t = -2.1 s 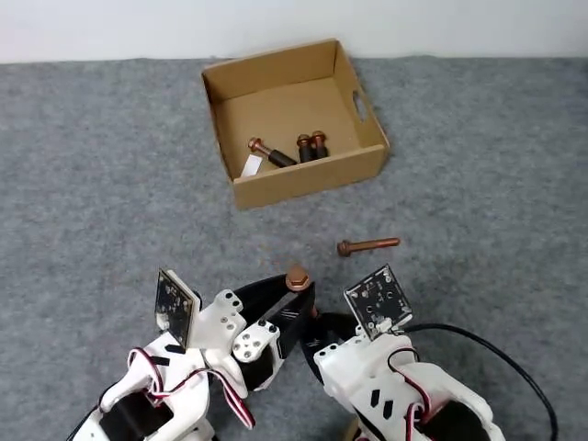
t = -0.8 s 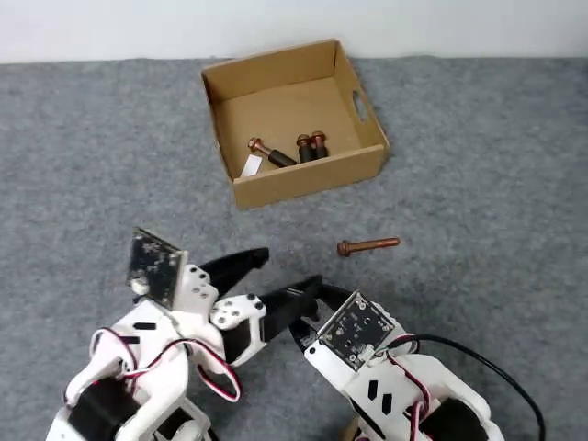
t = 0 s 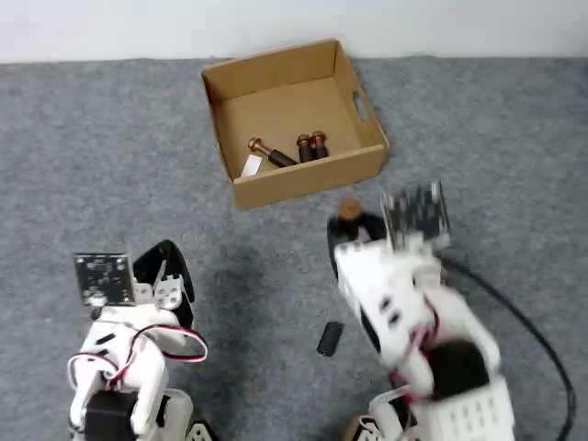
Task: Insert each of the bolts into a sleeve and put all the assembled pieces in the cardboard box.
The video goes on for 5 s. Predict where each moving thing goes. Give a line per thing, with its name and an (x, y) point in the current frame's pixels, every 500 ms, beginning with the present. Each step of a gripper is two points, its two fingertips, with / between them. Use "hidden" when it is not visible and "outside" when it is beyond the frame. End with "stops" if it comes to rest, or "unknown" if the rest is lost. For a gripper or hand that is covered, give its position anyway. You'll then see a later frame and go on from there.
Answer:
copper bolt: (349, 218) (333, 125) (310, 121) hidden hidden hidden (326, 152) stops
black sleeve: (348, 229) (341, 135) hidden hidden hidden hidden (329, 158) stops
black sleeve: (330, 339) (330, 339) (330, 339) (330, 339) (330, 339) (330, 339) (330, 339) (330, 339) (330, 339) (321, 335) (341, 290)
bolt with black sleeve: (273, 154) (273, 154) (273, 154) (269, 159) (254, 172) (250, 175) stops
bolt with black sleeve: (305, 152) (305, 152) hidden hidden (288, 156) stops
bolt with black sleeve: (321, 149) (321, 149) hidden hidden hidden hidden (344, 147) stops
left gripper: (165, 243)/(173, 246) (179, 269)/(187, 271) (182, 272)/(189, 275) (182, 272)/(189, 275) (175, 272)/(183, 275) stops
right gripper: (359, 217)/(334, 221) (344, 130)/(321, 135) (322, 128)/(302, 133) (328, 145)/(302, 151) (347, 168)/(318, 173) (350, 230)/(321, 235) (347, 287)/(317, 291) (340, 319)/(306, 321) (335, 337)/(304, 340) (331, 337)/(311, 337) (351, 295)/(330, 297)

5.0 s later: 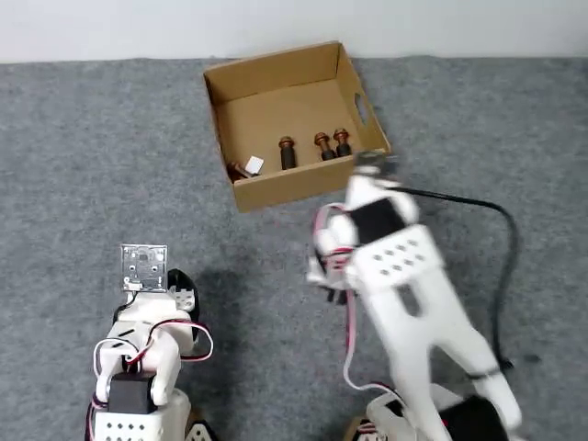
copper bolt: hidden (367, 245) (367, 245) (367, 245) (367, 245) (367, 245) (367, 245) (374, 219) (386, 175) (390, 139) (363, 148)
black sleeve: (341, 290) hidden (454, 298) stops
left gripper: (174, 272)/(181, 275) (174, 272)/(181, 275) (192, 266)/(199, 268) (230, 239)/(238, 242) (295, 227)/(306, 233) (351, 235)/(361, 248) (363, 236)/(374, 254) (371, 214)/(383, 230) (381, 175)/(394, 186) (384, 144)/(399, 150) (354, 150)/(374, 155)
right gripper: (351, 295)/(330, 297) (441, 298)/(423, 287) (461, 301)/(438, 288) stops

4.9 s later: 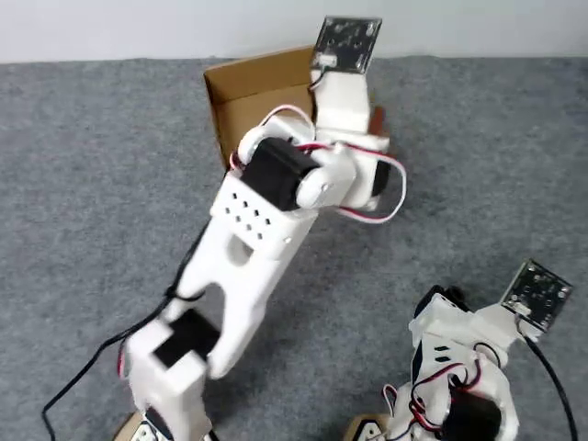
copper bolt: (371, 139) (332, 185) (293, 232) (254, 278) (254, 278) (254, 278) (254, 278) (254, 278) (258, 278) (264, 275) hidden
black sleeve: (454, 298) (456, 299) (458, 300) (460, 301) (460, 301) (460, 301) (460, 301) (460, 301) (460, 301) (455, 299) (431, 291)
left gripper: (364, 142)/(380, 149) (315, 182)/(350, 179) (266, 222)/(320, 208) (217, 262)/(290, 238) (224, 250)/(251, 260) (233, 243)/(221, 277) (250, 256)/(234, 280) (263, 274)/(246, 294) (266, 275)/(258, 286) (268, 274)/(259, 288) (262, 274)/(257, 287)
right gripper: (461, 302)/(438, 288) (463, 303)/(440, 288) (466, 304)/(443, 289) (468, 305)/(445, 290) (468, 305)/(445, 290) (468, 305)/(445, 290) (468, 305)/(445, 290) (468, 305)/(445, 290) (468, 305)/(445, 290) (463, 303)/(440, 289) (440, 293)/(415, 283)

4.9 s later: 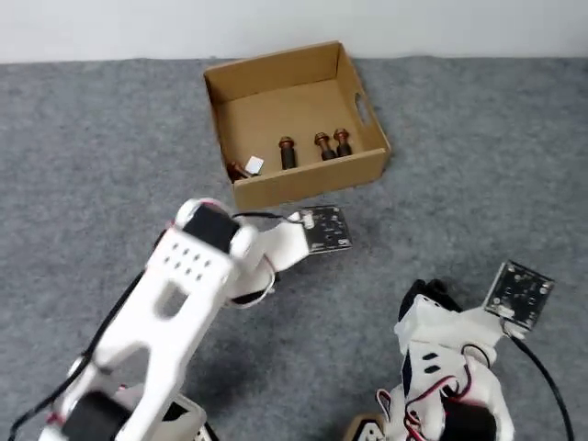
copper bolt: hidden hidden (260, 207) (259, 216) (290, 247) (294, 255) (296, 277) (300, 290) (315, 283) (344, 264) (373, 245)
black sleeve: (435, 291) (412, 289) (351, 290) (313, 286) (311, 280) (310, 282) (307, 287) (306, 292) (316, 287) (344, 269) (372, 252)
left gripper: (265, 276)/(255, 289) (251, 268)/(264, 277) (252, 203)/(268, 206) (246, 210)/(266, 213) (277, 237)/(296, 240) (281, 244)/(299, 247) (283, 263)/(302, 268) (283, 274)/(306, 286) (264, 273)/(290, 290) (225, 271)/(242, 281) (187, 269)/(194, 272)
right gripper: (445, 294)/(420, 283) (421, 291)/(395, 284) (362, 285)/(336, 289) (321, 273)/(299, 289) (316, 266)/(295, 285) (316, 267)/(295, 285) (314, 270)/(293, 288) (313, 271)/(292, 290) (325, 266)/(303, 281) (353, 253)/(329, 259) (382, 239)/(355, 237)

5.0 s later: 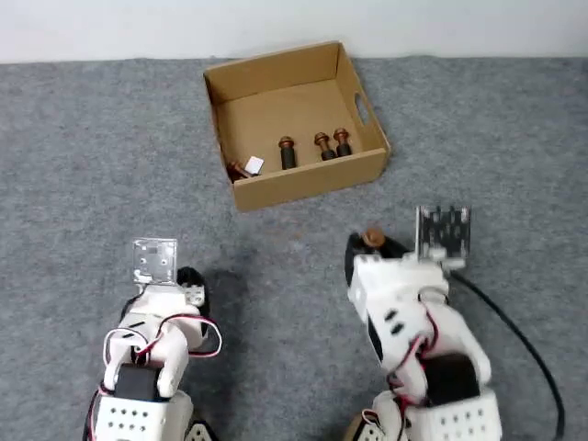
copper bolt: (373, 245) (345, 178) (316, 110) hidden hidden hidden (321, 153) stops
black sleeve: (372, 252) hidden hidden hidden hidden hidden (313, 161) stops
left gripper: (187, 269)/(194, 272) (180, 268)/(187, 271) (173, 266)/(180, 269) (174, 276)/(181, 278) stops
right gripper: (382, 239)/(355, 237) (354, 172)/(328, 173) (325, 106)/(300, 109) (325, 134)/(299, 139) (327, 152)/(299, 158) (354, 144)/(323, 150) (384, 188)/(359, 190) (394, 242)/(376, 242) (396, 285)/(383, 285) (390, 304)/(379, 305) (388, 313)/(377, 314)

